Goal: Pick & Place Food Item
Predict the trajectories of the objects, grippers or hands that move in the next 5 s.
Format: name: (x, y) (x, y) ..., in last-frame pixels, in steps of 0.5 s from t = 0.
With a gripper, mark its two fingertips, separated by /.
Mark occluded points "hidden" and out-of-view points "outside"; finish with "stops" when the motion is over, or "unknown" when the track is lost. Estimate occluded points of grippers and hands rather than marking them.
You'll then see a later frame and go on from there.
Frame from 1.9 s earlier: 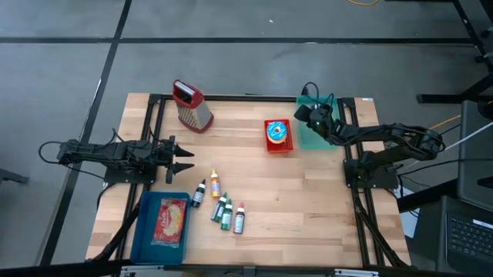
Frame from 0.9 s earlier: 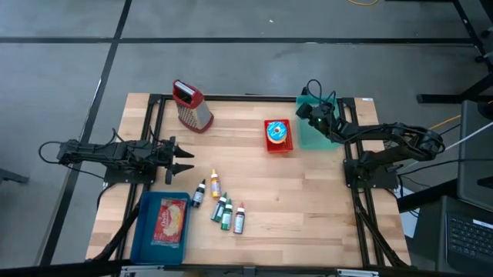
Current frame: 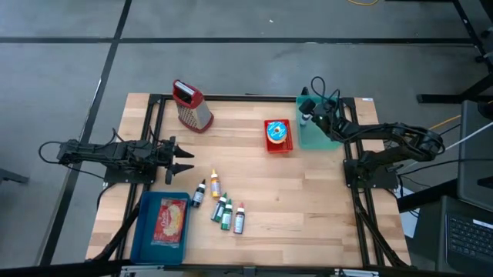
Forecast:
robot's left gripper: (195, 157)/(194, 167) (195, 157)/(194, 166) (196, 160)/(195, 169) (200, 165)/(202, 171) (202, 167)/(206, 171) (206, 176)/(210, 178) (210, 172)/(215, 174) (218, 177)/(222, 179) (217, 183)/(222, 187) (218, 181)/(222, 185) (218, 176)/(223, 180)
robot's right gripper: (305, 101)/(314, 108) (293, 87)/(301, 85) (257, 145)/(258, 129) (237, 153)/(239, 135) (237, 157)/(239, 140) (239, 174)/(238, 157) stops

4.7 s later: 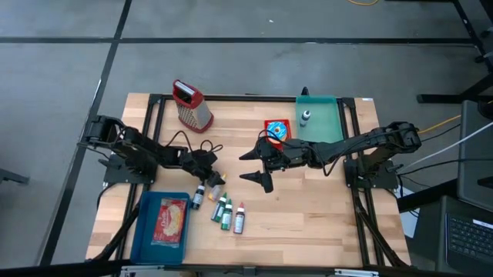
yellow food coloring bottle: (217, 188) (217, 188) (217, 188) (217, 188) (213, 185) (220, 177) (227, 168) (234, 159) (239, 165) (239, 165) (246, 167)
robot's left gripper: (218, 179)/(223, 182) (218, 177)/(222, 181) (219, 180)/(223, 185) (218, 181)/(221, 185) (224, 178)/(225, 181) (239, 165)/(239, 169) (242, 149)/(241, 154) (239, 152)/(237, 158) (243, 162)/(241, 168) (244, 162)/(241, 168) (252, 164)/(249, 170)

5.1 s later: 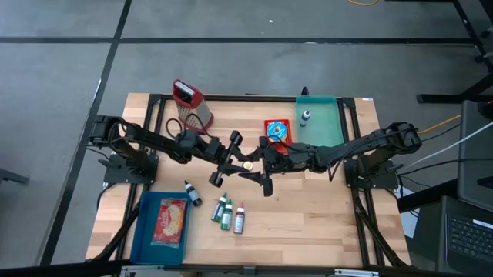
yellow food coloring bottle: (247, 167) (247, 168) (247, 167) (248, 163) (258, 148) (276, 129) (291, 114) (298, 120) (304, 127) (309, 132) (308, 134)
robot's left gripper: (252, 164)/(249, 171) (252, 167)/(249, 173) (252, 166)/(249, 172) (251, 147)/(248, 155) (244, 132)/(242, 142) (243, 154)/(241, 164) (232, 158)/(232, 167) stops
robot's right gripper: (238, 173)/(238, 160) (238, 174)/(238, 161) (238, 172)/(238, 165) (239, 165)/(239, 158) (246, 144)/(250, 138) (272, 120)/(278, 118) (285, 109)/(291, 108) (301, 116)/(307, 116) (308, 124)/(314, 124) (304, 127)/(311, 127) (304, 130)/(310, 131)

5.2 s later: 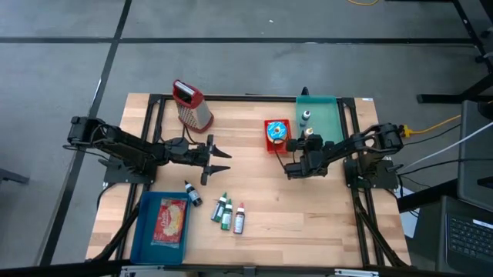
robot's left gripper: (232, 158)/(231, 168) (232, 158)/(231, 168) (232, 159)/(231, 168) (232, 158)/(231, 168) (233, 161)/(231, 171) (234, 162)/(232, 171) (232, 170)/(229, 178) (229, 180)/(225, 189) (226, 182)/(222, 191) stops
robot's right gripper: (303, 130)/(310, 131) (300, 130)/(311, 131) (300, 124)/(312, 124) (295, 108)/(309, 106) (278, 131)/(291, 125) (234, 173)/(239, 157) (229, 189)/(234, 175) (228, 197)/(236, 193) (232, 205)/(243, 203) (234, 213)/(244, 212) (234, 211)/(244, 211)

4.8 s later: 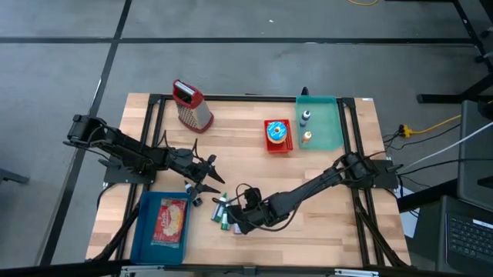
red food coloring bottle: (240, 220) (240, 220) (240, 220) (240, 219) (241, 212) (248, 185) (260, 161) (268, 149) (276, 137) (272, 141) (272, 114)
robot's left gripper: (225, 184)/(221, 193) (225, 184)/(221, 193) (225, 184)/(220, 193) (225, 184)/(220, 193) (225, 184)/(220, 193) (225, 184)/(220, 193) (226, 184)/(222, 192) (228, 177)/(224, 186) (230, 166)/(227, 175) stops
robot's right gripper: (234, 213)/(243, 212) (235, 209)/(245, 208) (235, 211)/(245, 210) (237, 208)/(243, 207) (235, 203)/(240, 202) (237, 180)/(242, 179) (260, 150)/(266, 148) (277, 127)/(283, 125) (270, 136)/(277, 133) (267, 140)/(273, 137) (268, 109)/(275, 108)

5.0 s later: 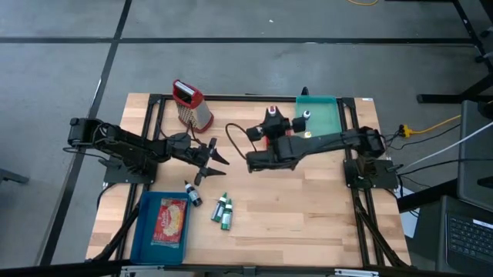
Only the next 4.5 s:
red food coloring bottle: (272, 114) (268, 129) (268, 131) (268, 129) (266, 129) (263, 124) (262, 126) (260, 129) hidden hidden
robot's right gripper: (268, 109)/(275, 108) (264, 124)/(271, 122) (264, 126)/(271, 123) (264, 124)/(271, 121) (261, 123)/(269, 121) (259, 119)/(267, 118) (257, 127)/(265, 125) (255, 124)/(263, 121) (249, 131)/(255, 127) (237, 138)/(243, 134)

